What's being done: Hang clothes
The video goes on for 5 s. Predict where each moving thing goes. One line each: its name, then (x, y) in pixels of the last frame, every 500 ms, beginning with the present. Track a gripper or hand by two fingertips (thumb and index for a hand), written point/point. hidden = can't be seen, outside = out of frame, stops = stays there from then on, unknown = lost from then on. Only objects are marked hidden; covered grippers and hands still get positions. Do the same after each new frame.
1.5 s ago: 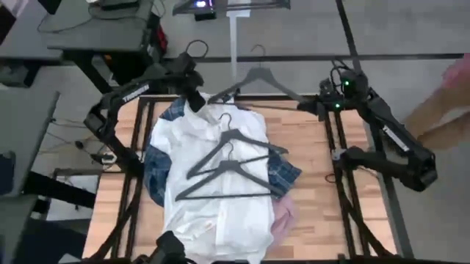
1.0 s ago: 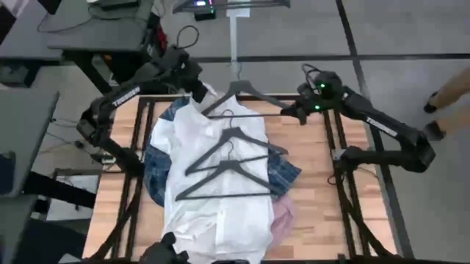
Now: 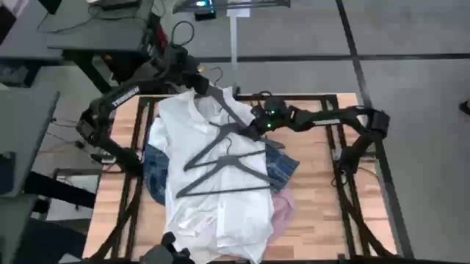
black hanger: (208, 106) (207, 110) (205, 115) (205, 117) (205, 116) (205, 116) (205, 116) (203, 115) (199, 113) (195, 110) (194, 110)
robot's left gripper: (210, 84)/(210, 84) (209, 83)/(209, 83) (212, 86)/(213, 88) (196, 79)/(200, 84) (179, 99)/(183, 104) (184, 112)/(186, 117) (208, 112)/(208, 117) (210, 118)/(210, 119) (194, 110)/(194, 111) (191, 103)/(192, 104) (192, 103)/(192, 103)
robot's right gripper: (238, 132)/(238, 132) (241, 141)/(241, 141) (238, 136)/(238, 135) (238, 136)/(239, 135) (239, 136)/(239, 135) (238, 135)/(239, 135) (238, 137)/(238, 137) (239, 138)/(239, 137) (250, 122)/(250, 117) (249, 125)/(252, 120) (220, 144)/(222, 138)

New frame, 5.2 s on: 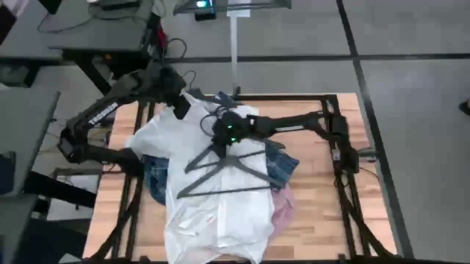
black hanger: (194, 110) (193, 111) (192, 112) (192, 114) (194, 117) (196, 120) (196, 121) (194, 118) (189, 109) (190, 103) (194, 106)
black hanger: (233, 144) (245, 147) (257, 150) (264, 151) (264, 151) (264, 151) (264, 151) (263, 150) (259, 144) (257, 141) (258, 137)
black hanger: (230, 177) (240, 181) (251, 185) (257, 188) (257, 188) (258, 188) (258, 188) (257, 187) (256, 184) stops
pink garment: (256, 211) (261, 213) (265, 216) (268, 217) (268, 217) (268, 217) (268, 217) (268, 216) (266, 211) stops
robot's left gripper: (192, 103)/(192, 103) (191, 105)/(191, 106) (188, 105)/(189, 106) (190, 108)/(190, 109) (193, 114)/(193, 114) (194, 116)/(194, 116) (194, 117)/(194, 118) (192, 111)/(193, 112) (188, 100)/(188, 101) stops
robot's right gripper: (207, 147)/(210, 141) (213, 161)/(216, 155) (239, 170)/(241, 162) (245, 113)/(249, 106) (231, 103)/(234, 99) (220, 110)/(223, 107) (222, 117)/(225, 113) (233, 111)/(233, 111) (236, 107)/(236, 107) (237, 95)/(237, 95) (236, 83)/(236, 83)

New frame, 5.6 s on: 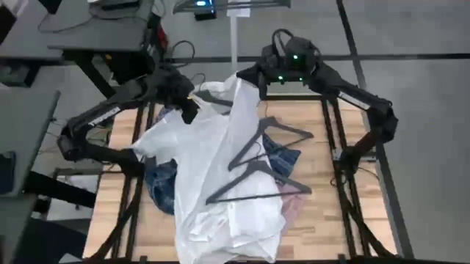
white shirt: (218, 169) (213, 160) (212, 160) (212, 161) (213, 163) (214, 166) (216, 169) (217, 170) stops
black hanger: (205, 106) (198, 93) (193, 95) (195, 101) (197, 106) (198, 112) (200, 116) (202, 117) (205, 119) (208, 120) (211, 122)
black hanger: (258, 181) (261, 165) stops
pink garment: (267, 206) (262, 191) stops
robot's left gripper: (201, 105)/(202, 105) (199, 87)/(199, 88) (192, 90)/(192, 91) (193, 97)/(193, 98) (196, 104)/(196, 105) (205, 113)/(205, 114) (204, 116)/(204, 117) (205, 116)/(205, 117) (209, 123)/(209, 124) (213, 127)/(213, 127) (206, 130)/(205, 133)
robot's right gripper: (237, 75)/(237, 75) (236, 122)/(236, 122) (226, 133)/(227, 126) (250, 100)/(252, 90) (244, 110)/(244, 102) (236, 115)/(236, 113) (238, 114)/(238, 111) (242, 124)/(241, 116) (231, 130)/(230, 125) (223, 137)/(223, 133) (225, 133)/(225, 132)

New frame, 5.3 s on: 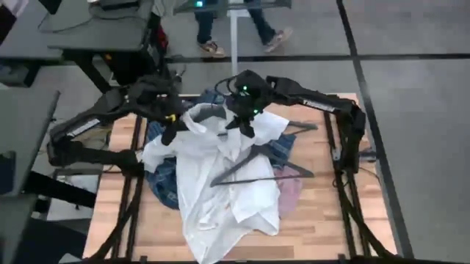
white shirt: (220, 172) (218, 161) (219, 150) (225, 145) (228, 144) (228, 144) (228, 144) (227, 144) (225, 145) (222, 141) (218, 137)
black hanger: (213, 123) (219, 99) (227, 77) (235, 69) (237, 69) (238, 68) (238, 67) (237, 68) (236, 70) (233, 65) (231, 59)
robot's left gripper: (193, 127)/(193, 130) (190, 116)/(191, 118) (188, 72)/(189, 75) (208, 73)/(209, 77) (198, 70)/(199, 75) (182, 71)/(184, 76) (190, 75)/(192, 80) (195, 76)/(195, 77) (191, 74)/(192, 75) (192, 71)/(192, 72) (182, 55)/(182, 56)
robot's right gripper: (226, 127)/(226, 126) (232, 104)/(232, 103) (241, 71)/(241, 70) (247, 73)/(247, 72) (250, 75)/(250, 74) (250, 74)/(250, 73) (251, 73)/(251, 72) (251, 72)/(251, 70) (268, 60)/(270, 52) (279, 68)/(281, 61) (276, 71)/(277, 66)

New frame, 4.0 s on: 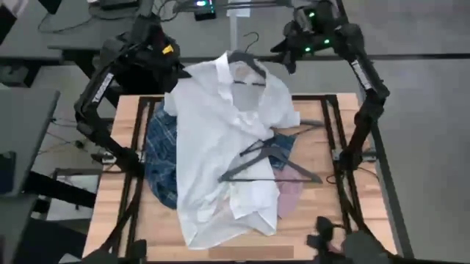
white shirt: (225, 145) (222, 141) (218, 137) (217, 135) (216, 134) (216, 134) (218, 130) (218, 126) (221, 142) (226, 143) (233, 128)
black hanger: (236, 70) (233, 65) (231, 59) (228, 55) (227, 55) (225, 54) (221, 44) (219, 36) (226, 59) (225, 61) (226, 42)
robot's left gripper: (191, 74)/(192, 75) (192, 71)/(192, 72) (182, 55)/(182, 56) (179, 51)/(179, 53) (179, 51)/(179, 53) (178, 47)/(179, 50) (165, 44)/(171, 51) (164, 33)/(171, 40) (170, 60)/(173, 68) (167, 55)/(171, 62) (166, 50)/(170, 57)
robot's right gripper: (268, 60)/(270, 52) (279, 68)/(281, 61) (276, 71)/(277, 66) (274, 83)/(273, 77) (262, 82)/(261, 76) (261, 83)/(261, 81) (266, 63)/(266, 62) (266, 54)/(267, 53) (272, 66)/(272, 65) (271, 57)/(271, 56) (276, 28)/(276, 27)

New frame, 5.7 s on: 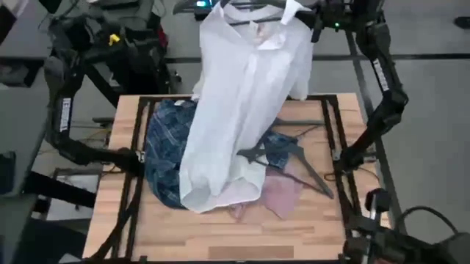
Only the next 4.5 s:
white shirt: (242, 103) (240, 98) (238, 94) (231, 91) (224, 93) (227, 92) (235, 80) (244, 66) (249, 60) (269, 46)
black hanger: (236, 11) (239, 10) (242, 8) (237, 9) (232, 10) (233, 10) (239, 7) (246, 4) (249, 3) hidden
black hanger: (289, 165) (290, 166) (291, 166) (292, 166) (292, 166) (292, 166) (292, 161) (293, 153) stops
pink garment: (262, 190) (262, 191) (261, 192) (261, 192) (261, 192) (261, 192) (261, 185) (262, 176) (262, 171) (262, 171)
hand on the right: outside outside outside outside outside outside outside (274, 200)/(286, 192) (284, 189)/(297, 181) (305, 181)/(319, 173)
robot's left gripper: (154, 32)/(159, 39) (154, 31)/(159, 39) (154, 32)/(159, 39) (155, 40)/(160, 46) (163, 47)/(168, 53) (163, 47)/(168, 53) (163, 49)/(168, 55) (163, 52)/(168, 57) stops
robot's right gripper: (294, 10)/(294, 9) outside (293, 7)/(294, 5) (301, 21)/(308, 17) (255, 74)/(260, 71) (251, 75)/(257, 72) (226, 105)/(231, 104) (240, 53)/(245, 56) (258, 9)/(262, 11) outside

